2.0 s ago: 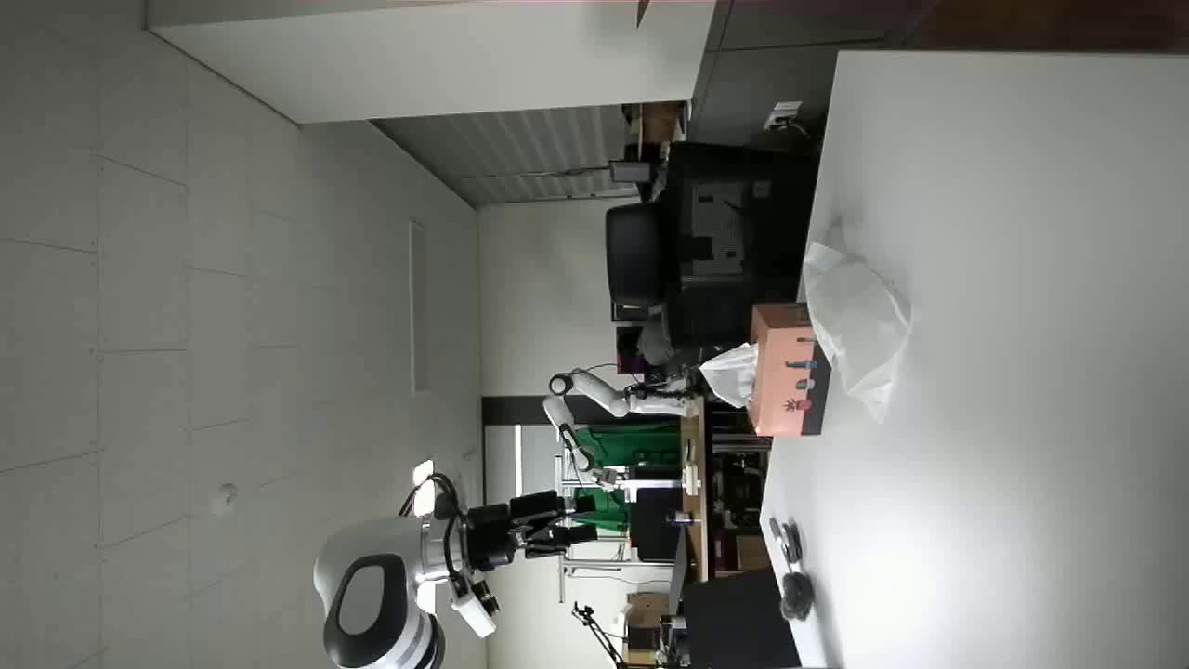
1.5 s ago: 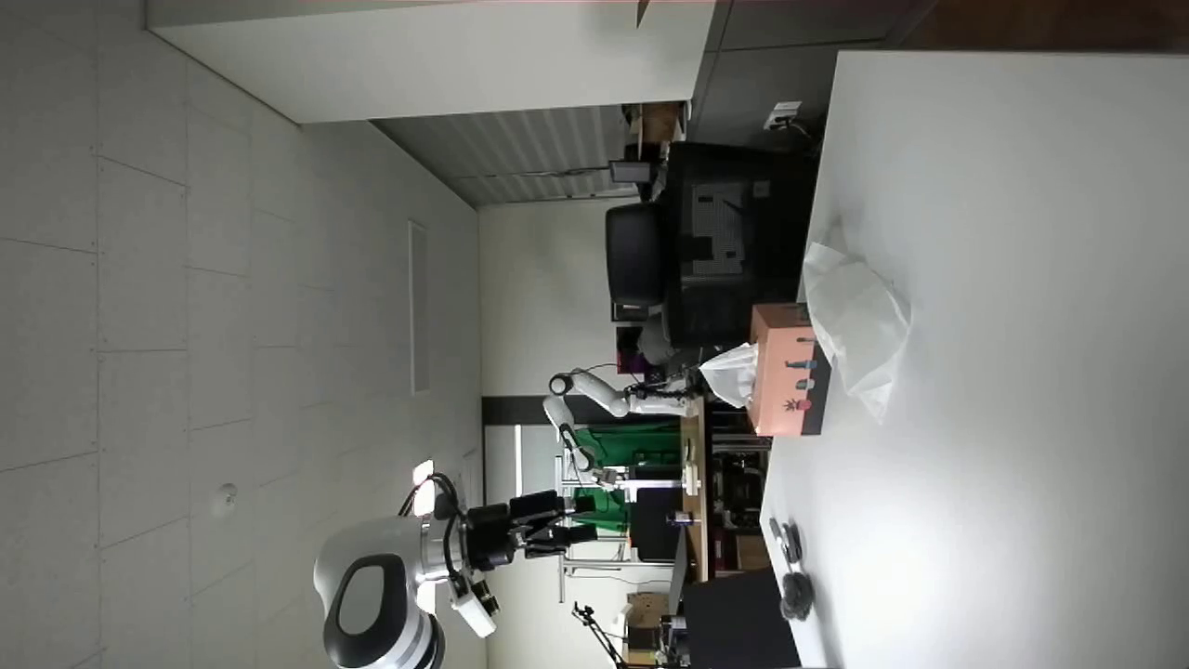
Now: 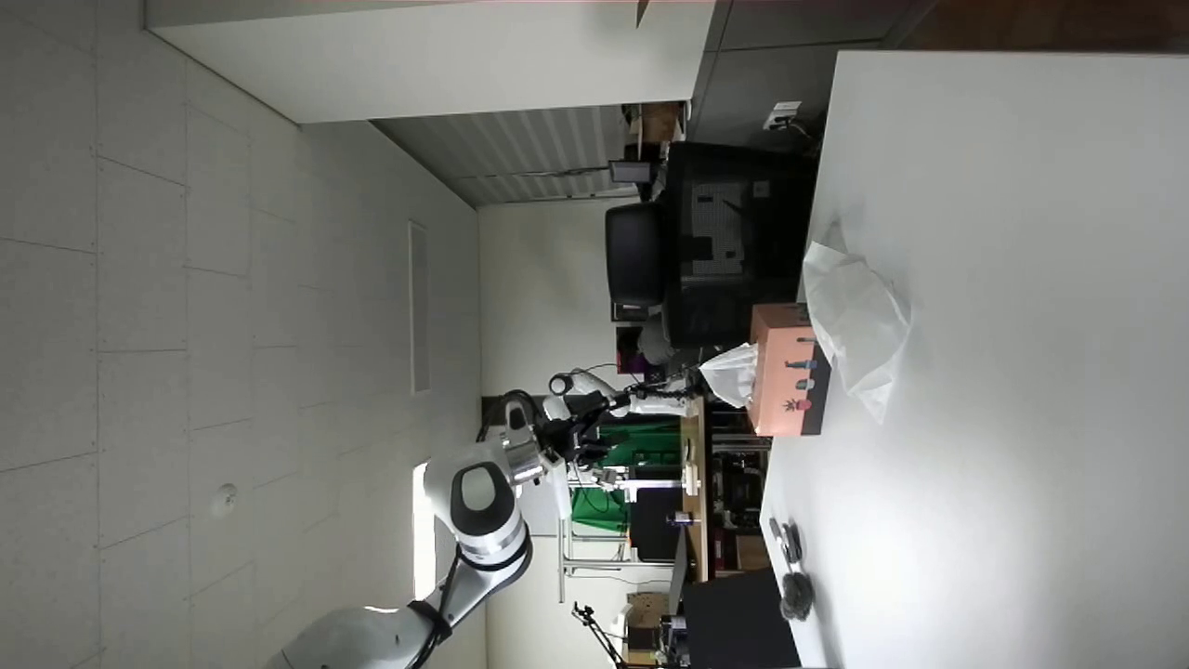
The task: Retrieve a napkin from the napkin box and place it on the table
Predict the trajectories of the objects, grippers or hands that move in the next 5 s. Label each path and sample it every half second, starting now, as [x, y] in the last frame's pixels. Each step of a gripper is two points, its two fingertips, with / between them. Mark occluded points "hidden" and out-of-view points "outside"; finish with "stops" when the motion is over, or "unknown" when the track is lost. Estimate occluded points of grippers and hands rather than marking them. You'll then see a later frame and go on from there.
black robot gripper: [615, 448]/[624, 401] [621, 440]/[628, 394] [621, 440]/[628, 394] [623, 438]/[628, 390] [637, 422]/[637, 366] [647, 416]/[643, 362] [656, 410]/[649, 357] [670, 406]/[664, 359] [684, 403]/[679, 361] [696, 397]/[693, 365] [706, 389]/[705, 371]

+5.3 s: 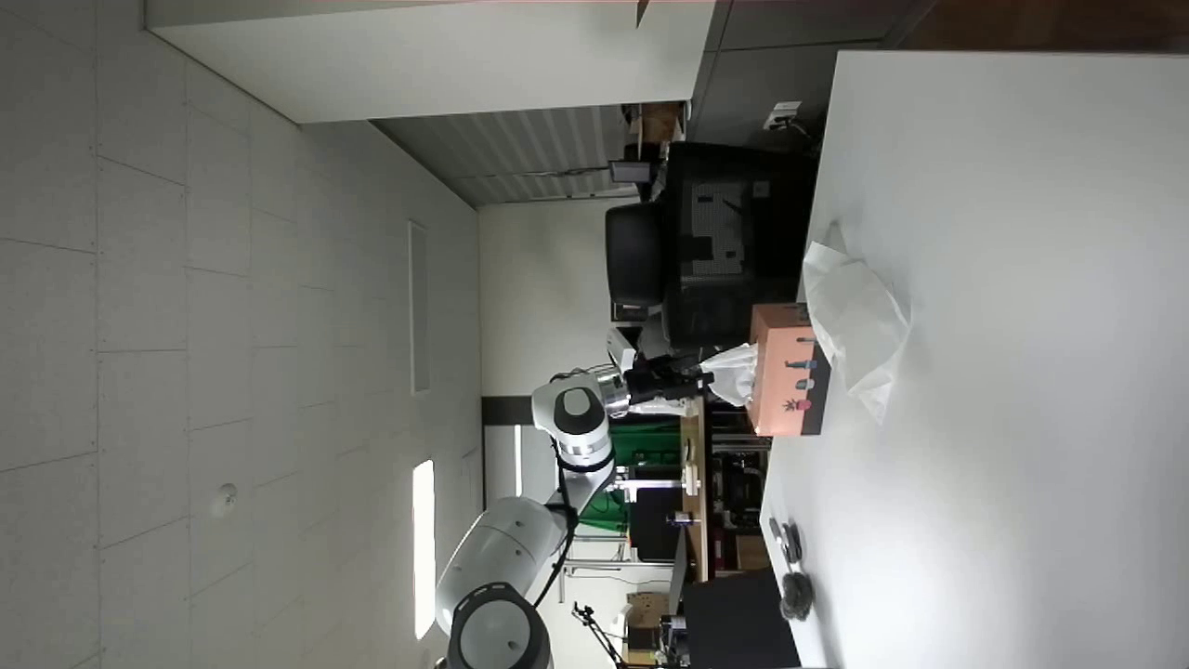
white napkin: [739, 374] [739, 374] [739, 374] [740, 373] [729, 370] [710, 364] [686, 341] [697, 322] [745, 316] [793, 310] [813, 307]
black robot gripper: [713, 383]/[713, 375] [719, 379]/[719, 372] [732, 379]/[732, 372] [727, 375]/[727, 368] [710, 369]/[710, 362] [679, 357]/[679, 350] [645, 333]/[644, 325] [653, 317]/[651, 309] [702, 315]/[701, 307] [752, 313]/[751, 304] [770, 322]/[772, 293]

